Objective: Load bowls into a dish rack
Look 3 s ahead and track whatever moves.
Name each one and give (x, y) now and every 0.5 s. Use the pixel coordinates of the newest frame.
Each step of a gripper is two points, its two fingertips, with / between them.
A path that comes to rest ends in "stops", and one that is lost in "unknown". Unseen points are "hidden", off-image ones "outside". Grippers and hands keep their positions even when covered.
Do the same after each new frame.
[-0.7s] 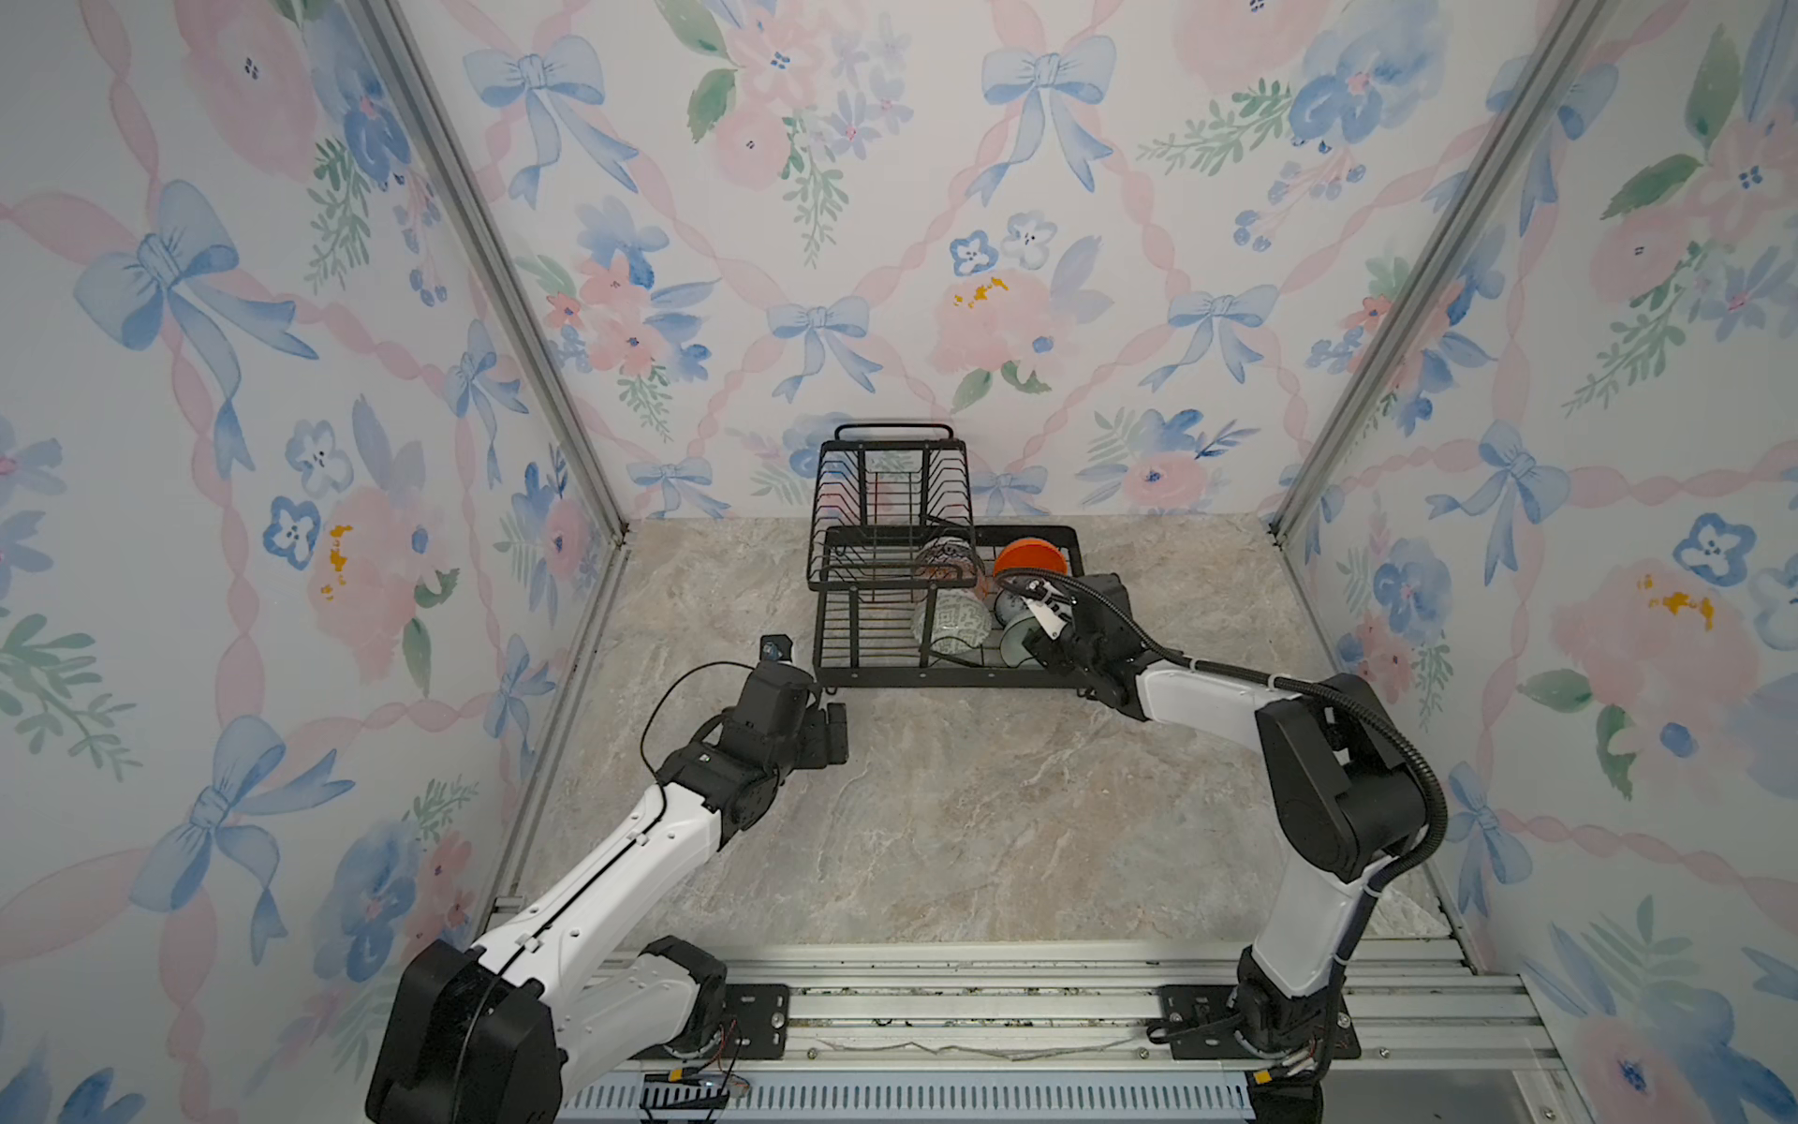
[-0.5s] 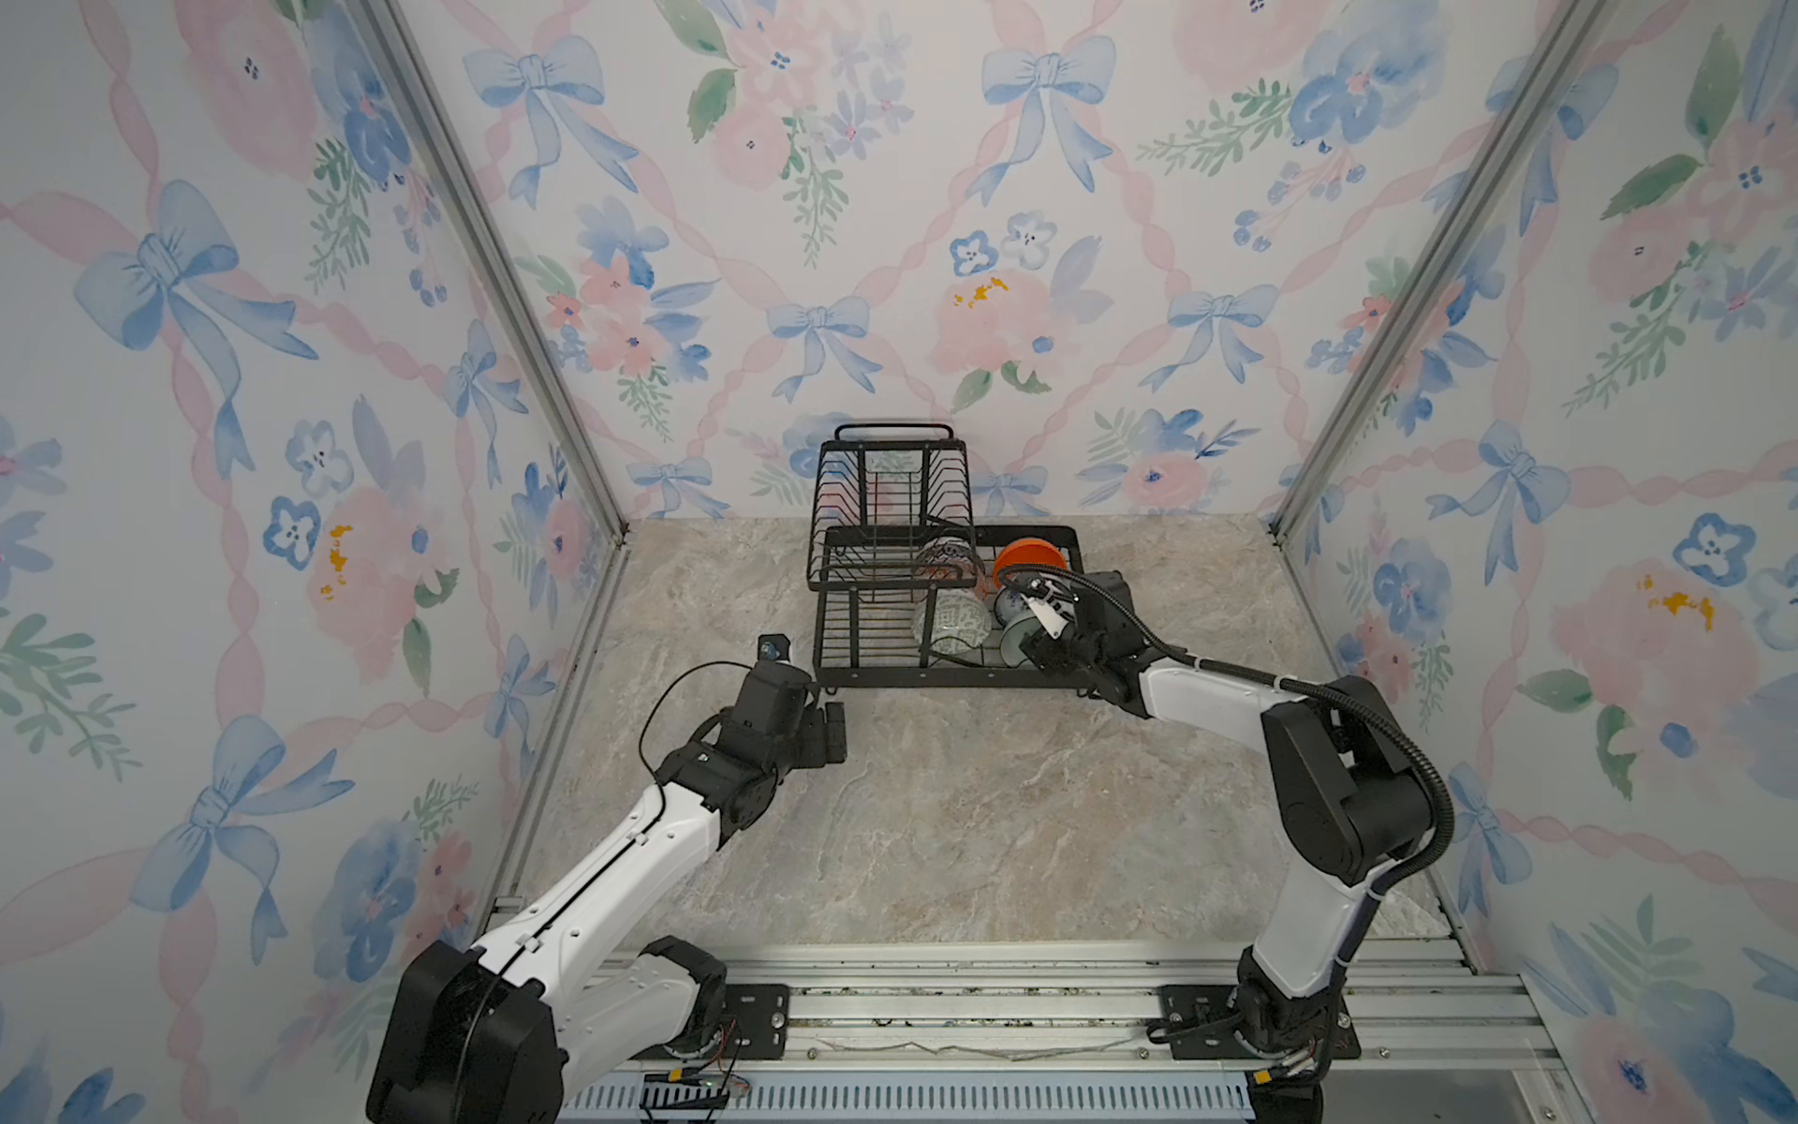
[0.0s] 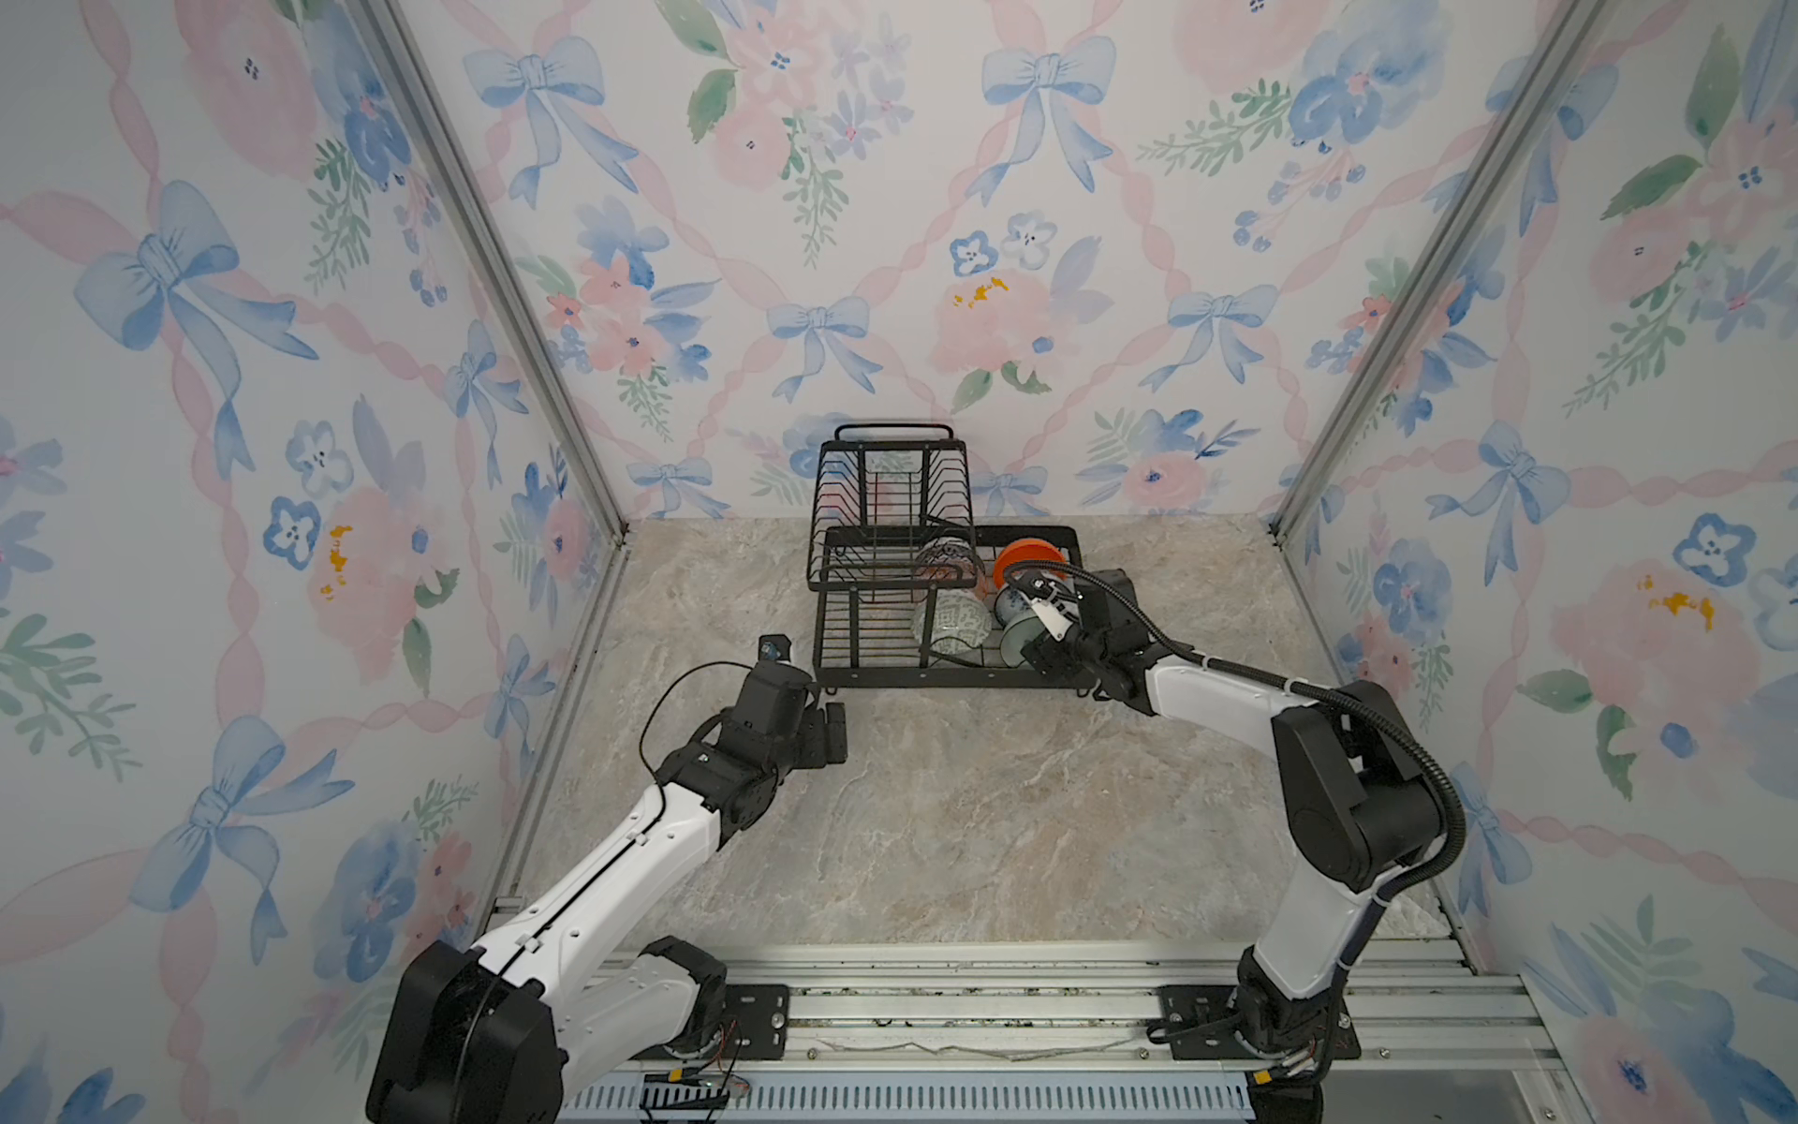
left gripper: (840, 700)/(790, 700) (840, 700)/(790, 700) (824, 709)/(754, 709) (778, 686)/(700, 691) (754, 687)/(675, 695) stops
right gripper: (1025, 655)/(1059, 621) (1037, 655)/(1084, 618) (1093, 657)/(1155, 637) (1136, 671)/(1207, 668) (1152, 674)/(1225, 674) stops

